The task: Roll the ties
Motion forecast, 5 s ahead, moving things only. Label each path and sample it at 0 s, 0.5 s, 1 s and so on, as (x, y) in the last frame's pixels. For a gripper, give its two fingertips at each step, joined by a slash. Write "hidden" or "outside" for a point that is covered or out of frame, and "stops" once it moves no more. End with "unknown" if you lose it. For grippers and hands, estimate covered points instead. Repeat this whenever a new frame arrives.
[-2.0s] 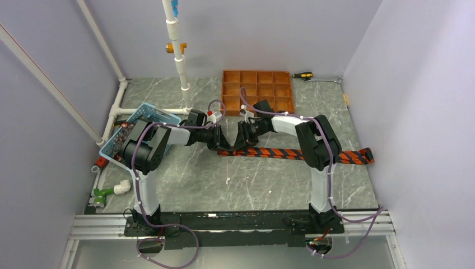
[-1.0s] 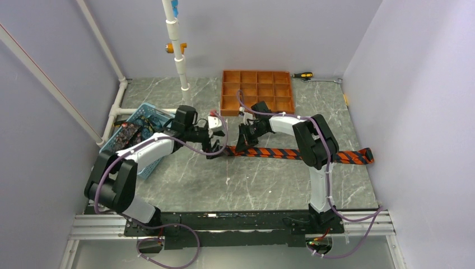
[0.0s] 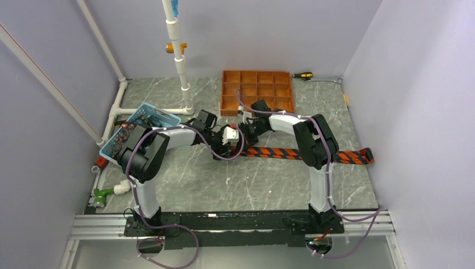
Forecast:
robot's left gripper: (230, 144)/(230, 158) (232, 151)/(232, 158) (233, 148)/(232, 158) (226, 148)/(228, 159) (231, 148)/(232, 153) (239, 148)/(240, 153) (237, 150)/(238, 155) (238, 150)/(238, 155) (238, 148)/(239, 156) (239, 144)/(240, 161) (245, 147)/(246, 161)
robot's right gripper: (236, 150)/(236, 150) (237, 150)/(237, 150) (240, 150)/(240, 150) (240, 151)/(240, 151) (240, 151)/(240, 151) (240, 151)/(240, 151) (242, 149)/(243, 149) (243, 142)/(249, 142) (242, 149)/(243, 149) (247, 150)/(247, 150) (247, 151)/(247, 151)

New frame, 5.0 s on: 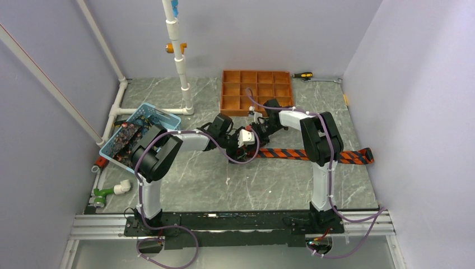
robot's left gripper: (245, 146)/(246, 161) (245, 151)/(245, 156) (236, 148)/(237, 160) (238, 151)/(239, 157) (247, 149)/(248, 155) (237, 147)/(239, 160) (243, 145)/(246, 159) (242, 151)/(242, 156) (236, 152)/(237, 162) (234, 150)/(236, 161) (243, 149)/(244, 157)

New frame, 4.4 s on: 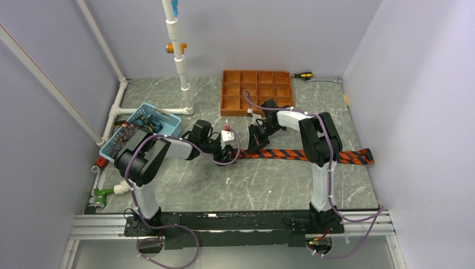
robot's left gripper: (234, 151)/(235, 162) (243, 150)/(243, 156) (237, 150)/(239, 162) (240, 151)/(241, 157) (248, 149)/(249, 155) (246, 152)/(246, 156) (246, 152)/(246, 156) (246, 152)/(246, 156) (246, 150)/(245, 162) (246, 148)/(248, 164) (249, 146)/(252, 161)
robot's right gripper: (248, 154)/(248, 154) (248, 154)/(248, 154) (248, 154)/(248, 154) (248, 154)/(248, 154) (248, 154)/(248, 154) (248, 153)/(249, 153) (256, 151)/(262, 152) (247, 149)/(250, 150) stops

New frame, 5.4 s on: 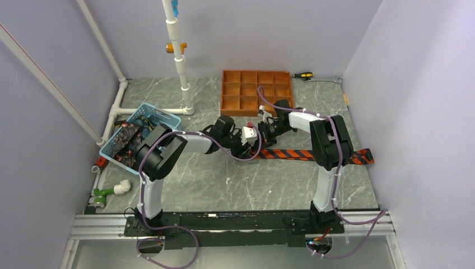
robot's left gripper: (250, 147)/(251, 157) (251, 152)/(251, 156) (246, 149)/(248, 161) (250, 148)/(253, 159) (254, 150)/(255, 156) (253, 151)/(254, 156) (253, 151)/(254, 157) (255, 149)/(256, 161) (260, 151)/(260, 157) (256, 153)/(256, 159) (255, 150)/(256, 161)
robot's right gripper: (253, 150)/(253, 150) (253, 151)/(254, 151) (256, 153)/(256, 153) (256, 153)/(256, 153) (255, 153)/(256, 153) (256, 148)/(262, 150) (256, 152)/(256, 152) (262, 154)/(262, 154) (262, 154)/(263, 154) (259, 149)/(264, 151) (261, 154)/(261, 154)

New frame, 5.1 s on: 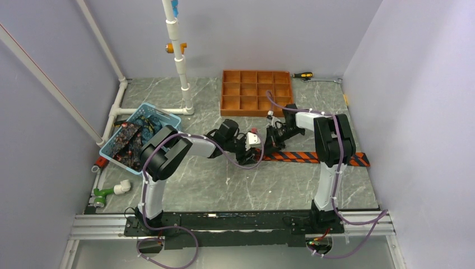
robot's right gripper: (262, 155)/(262, 155) (263, 155)/(264, 155) (264, 155)/(264, 155) (260, 156)/(261, 156) (267, 153)/(271, 154) (254, 152)/(259, 154) (257, 155)/(258, 155) (263, 158)/(263, 158) (265, 158)/(266, 158) (264, 158)/(266, 159) (269, 154)/(274, 156)

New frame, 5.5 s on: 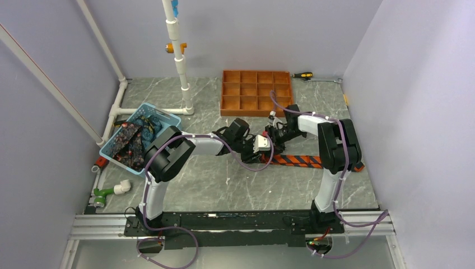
orange and navy striped tie: (313, 162) (313, 162) (312, 162) (311, 162) (305, 163) (298, 165) (299, 165) (301, 165) (301, 159) (300, 154) (300, 151)
robot's left gripper: (259, 156)/(259, 163) (259, 156)/(259, 163) (258, 156)/(258, 164) (257, 153)/(257, 168) (261, 157)/(261, 163) (248, 157)/(249, 166) (249, 162)/(249, 164) (251, 159)/(251, 163) (251, 156)/(251, 161) stops
robot's right gripper: (259, 153)/(263, 156) (260, 154)/(264, 156) (263, 157)/(264, 157) (265, 158)/(265, 158) (263, 158)/(263, 158) (250, 161)/(250, 161) (249, 159)/(252, 160) (292, 153)/(297, 153) (302, 167)/(306, 167) (298, 157)/(304, 157) (260, 144)/(266, 147)

